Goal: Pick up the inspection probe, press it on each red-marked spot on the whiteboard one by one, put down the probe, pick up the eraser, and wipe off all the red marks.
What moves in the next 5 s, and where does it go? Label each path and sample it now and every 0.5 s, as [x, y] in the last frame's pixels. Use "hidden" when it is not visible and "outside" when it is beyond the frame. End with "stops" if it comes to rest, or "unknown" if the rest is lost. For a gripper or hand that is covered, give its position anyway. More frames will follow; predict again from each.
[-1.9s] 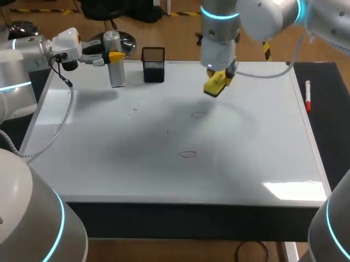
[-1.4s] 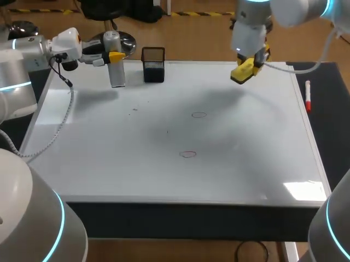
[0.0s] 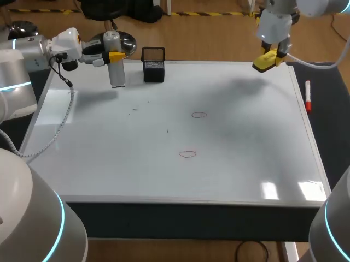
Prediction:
gray cylindrical inspection probe: [115, 60] [126, 63] [161, 73] [183, 80] [201, 87] [200, 90] [199, 90] [178, 83] [157, 76] [135, 69] [115, 66]
robot's left gripper: [120, 47] [133, 51] [168, 62] [199, 70] [209, 77] [207, 82] [205, 83] [203, 74] [176, 66] [139, 59] [118, 56]

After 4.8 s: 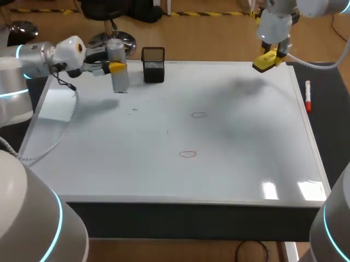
gray cylindrical inspection probe: [118, 66] [109, 65] stops
yellow whiteboard eraser: [268, 60] [268, 60] [268, 60] [260, 63] [236, 80] [213, 94] [197, 102] [190, 107] [187, 111] [185, 114] [190, 115]
robot's left gripper: [123, 56] [114, 55] stops
robot's right gripper: [272, 60] [272, 60] [272, 60] [264, 63] [242, 77] [214, 92] [199, 101] [194, 105] [190, 108] [188, 111] [191, 113]

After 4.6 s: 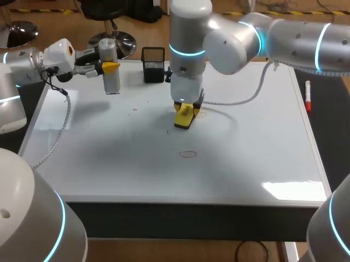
gray cylindrical inspection probe: [110, 67] [110, 67] [110, 67] [110, 67] [110, 67] [110, 67] [110, 67] [110, 67] [110, 67] [110, 67] [120, 74]
yellow whiteboard eraser: [185, 115] [191, 116] [202, 117] [208, 118] [219, 107] [231, 93] [245, 78] [251, 65] [250, 61] stops
robot's left gripper: [114, 56] [114, 56] [114, 56] [114, 56] [114, 56] [114, 56] [114, 56] [114, 56] [114, 56] [114, 56] [124, 62]
robot's right gripper: [188, 112] [193, 113] [206, 115] [212, 116] [215, 100] [230, 90] [252, 76] [256, 63] [254, 59] stops

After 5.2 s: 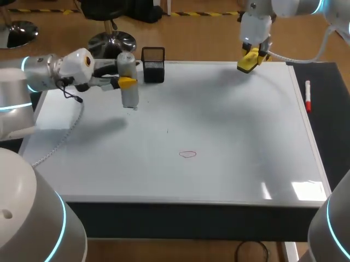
gray cylindrical inspection probe: [129, 80] [164, 102] [183, 128] [185, 131] [187, 133] [182, 125] [169, 106] [146, 87] [129, 80] [118, 77] [118, 77]
robot's left gripper: [133, 70] [170, 93] [190, 121] [196, 127] [193, 126] [190, 121] [175, 96] [150, 76] [128, 67] [122, 68] [121, 68]

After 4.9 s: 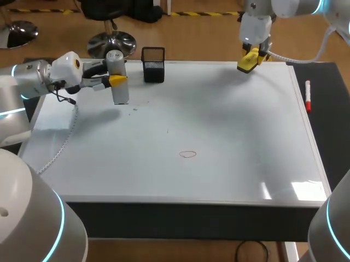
yellow whiteboard eraser: [250, 60] [245, 65] [229, 71] [210, 91] [194, 115] [186, 134] [182, 147] [179, 148] [179, 150] [181, 153] [190, 155]
robot's right gripper: [254, 59] [249, 64] [233, 68] [211, 88] [192, 111] [190, 130] [185, 143] [182, 142] [181, 146] [182, 149] [193, 151]

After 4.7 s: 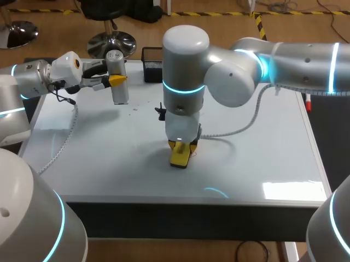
yellow whiteboard eraser: [181, 154] [196, 156] [209, 154] [215, 135] [222, 115] [227, 98] [227, 94] [226, 92] [220, 84] [212, 76] [202, 73]
robot's right gripper: [184, 149] [202, 152] [211, 154] [209, 138] [220, 117] [230, 97] [228, 91] [229, 92] [222, 82] [213, 76] [201, 69]

